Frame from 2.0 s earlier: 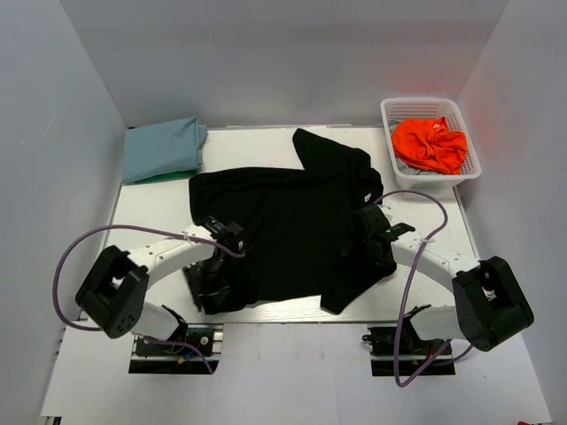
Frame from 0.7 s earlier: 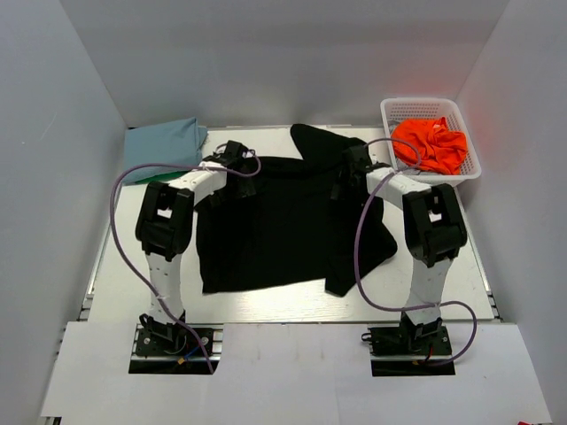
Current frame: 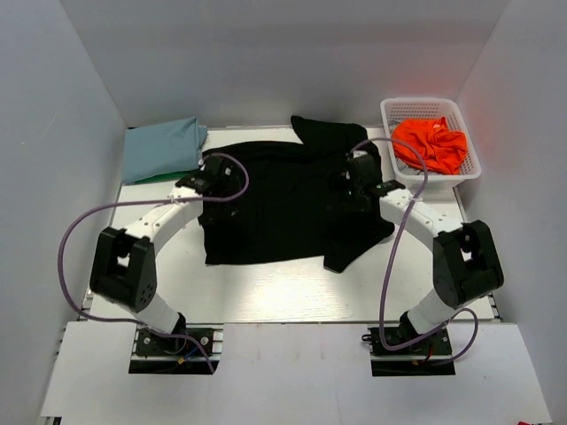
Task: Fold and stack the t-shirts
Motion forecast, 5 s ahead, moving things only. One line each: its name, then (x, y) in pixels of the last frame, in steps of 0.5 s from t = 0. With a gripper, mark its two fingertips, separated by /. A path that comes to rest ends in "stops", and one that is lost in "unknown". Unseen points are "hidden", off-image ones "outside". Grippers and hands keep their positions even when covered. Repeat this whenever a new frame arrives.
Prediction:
robot's left gripper: (215, 220)/(242, 213) (208, 260)/(228, 254) (199, 266)/(212, 258) (178, 278)/(190, 269) (190, 266)/(201, 257) (205, 284)/(210, 279) (211, 268)/(211, 268) (199, 258)/(199, 258) (196, 244)/(196, 244) (207, 261)/(215, 256) (225, 273)/(235, 266)
robot's right gripper: (328, 204)/(354, 205) (331, 231)/(356, 234) (341, 229)/(366, 236) (350, 230)/(375, 237) (350, 223)/(375, 229) (352, 221)/(378, 227) (353, 258)/(378, 265) (364, 247)/(368, 249) (377, 224)/(377, 224) (369, 239)/(394, 246) (348, 252)/(369, 257)

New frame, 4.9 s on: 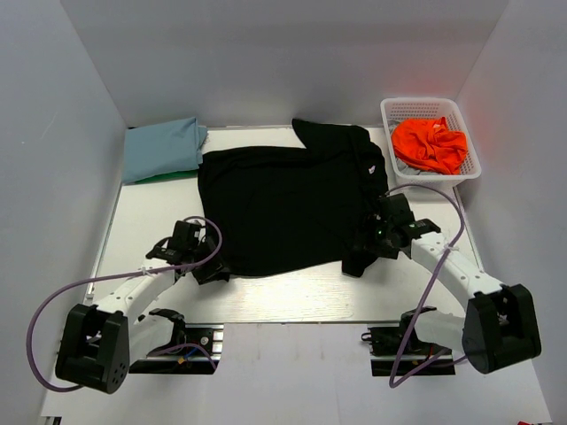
black t-shirt: (294, 200) (294, 200) (295, 196) (302, 184) (306, 175) (302, 189) (299, 233) (293, 239) (294, 245) (295, 248) (296, 238)
robot's left gripper: (220, 276)/(232, 269) (232, 268)/(232, 268) (211, 257)/(211, 257) (199, 235)/(199, 235) (170, 160)/(170, 160) (92, 118)/(92, 118) (115, 106)/(115, 106) (207, 160)/(208, 160) (201, 149)/(225, 140) (202, 204)/(227, 195) (204, 213)/(228, 203)
robot's right gripper: (352, 247)/(375, 253) (349, 254)/(358, 256) (369, 245)/(369, 245) (415, 216)/(415, 216) (466, 143)/(466, 143) outside outside (399, 100)/(399, 100) (360, 118)/(387, 115) (355, 185)/(381, 189) (358, 226)/(383, 232)

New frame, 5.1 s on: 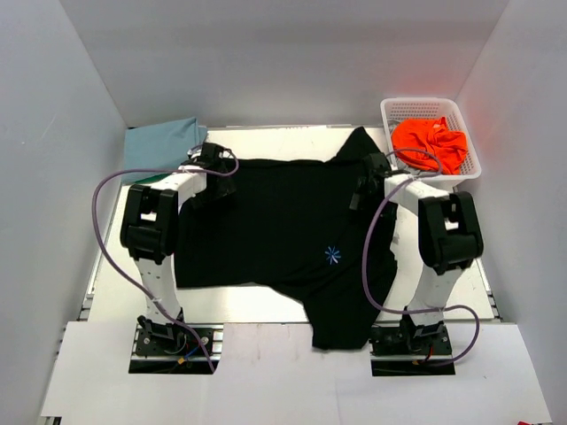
black t-shirt: (296, 233) (297, 210) (297, 210) (297, 210) (297, 210) (297, 210) (297, 208) (294, 210) (294, 215) stops
robot's left gripper: (204, 206)/(227, 196) (205, 187)/(227, 176) (182, 239)/(204, 220) (174, 272)/(188, 254) (186, 255)/(186, 255) (182, 235)/(182, 235) (176, 234)/(176, 234) (168, 241)/(168, 241) (173, 250)/(187, 232) (167, 274)/(182, 249) (167, 265)/(176, 244)
robot's right gripper: (358, 213)/(382, 219) (354, 177)/(378, 180) (344, 204)/(369, 205) (345, 235)/(370, 238) (342, 284)/(367, 287) (346, 306)/(373, 308) (370, 286)/(370, 286) (393, 276)/(393, 276) (388, 278)/(388, 278) (383, 276)/(383, 276) (381, 276)/(381, 276)

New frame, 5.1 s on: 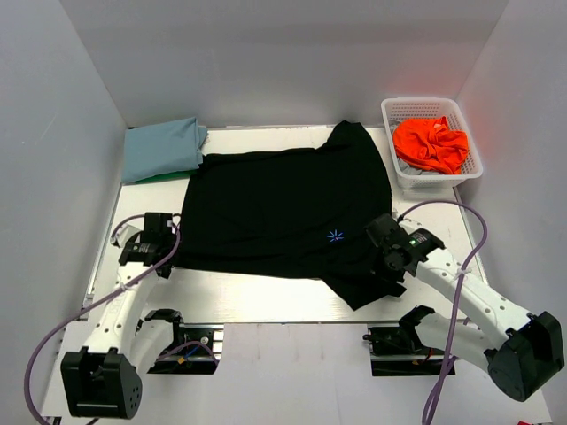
black t-shirt: (294, 215) (294, 215) (294, 215) (297, 209) (313, 178) (319, 157) (302, 193) (285, 228) (301, 225) (301, 227) (299, 236)
robot's left gripper: (168, 266)/(178, 245) (180, 280)/(187, 266) (178, 273)/(186, 258) (181, 243)/(181, 243) (160, 166)/(160, 166) (93, 82)/(93, 82) (31, 77)/(31, 77) (159, 111)/(159, 111) (194, 159)/(194, 159) (188, 155)/(188, 155) (178, 168)/(178, 168)
robot's right gripper: (381, 275)/(381, 275) (381, 274)/(381, 274) (380, 272)/(380, 272) (384, 239)/(384, 239) (417, 178)/(417, 178) (564, 103)/(564, 103) outside (403, 89)/(403, 89) (374, 139)/(374, 139) (377, 152)/(377, 152) (384, 204)/(384, 204)

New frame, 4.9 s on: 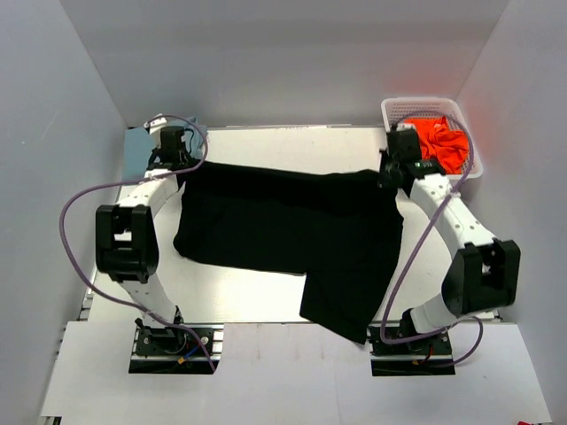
robot's left gripper: (179, 158)/(179, 158) (167, 199)/(190, 186) (194, 189)/(216, 176) (198, 199)/(220, 188) stops
robot's right gripper: (386, 181)/(386, 181) (373, 230)/(389, 233) (370, 232)/(386, 234) (371, 233)/(371, 233) (368, 215)/(368, 215) (375, 198)/(375, 198) (362, 207)/(381, 209) (359, 235)/(375, 238) (363, 228)/(370, 230) (366, 220)/(367, 220) (365, 221)/(365, 221)

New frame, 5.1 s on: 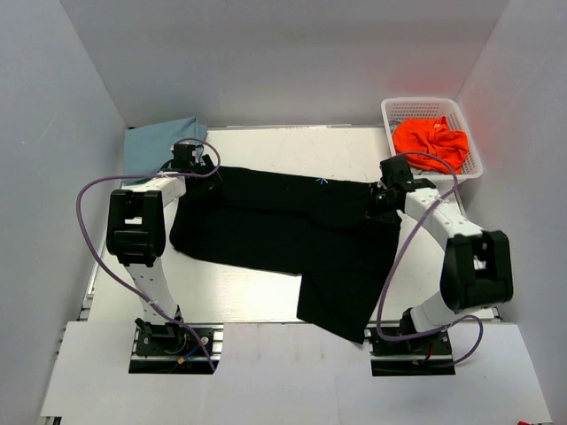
black t-shirt: (295, 237) (295, 237) (295, 237) (295, 235) (294, 231) (295, 232) (295, 233) (295, 233) (294, 231) (289, 223) (287, 212)
robot's left gripper: (197, 195)/(219, 184) (197, 195)/(219, 185) (196, 196)/(218, 185) (192, 200)/(213, 187) (183, 208)/(204, 192) (172, 278)/(188, 257) (180, 266)/(180, 266) (180, 266)/(180, 266) (179, 264)/(179, 264) (178, 242)/(178, 242) (182, 219)/(182, 219)
robot's right gripper: (366, 221)/(366, 221) (370, 240)/(370, 240) (359, 219)/(379, 223) (345, 212)/(369, 218) (346, 192)/(368, 198) (348, 212)/(372, 217) (352, 255)/(378, 260) (341, 318)/(365, 315) (356, 321)/(356, 321) (333, 271)/(333, 271) (340, 213)/(340, 213)

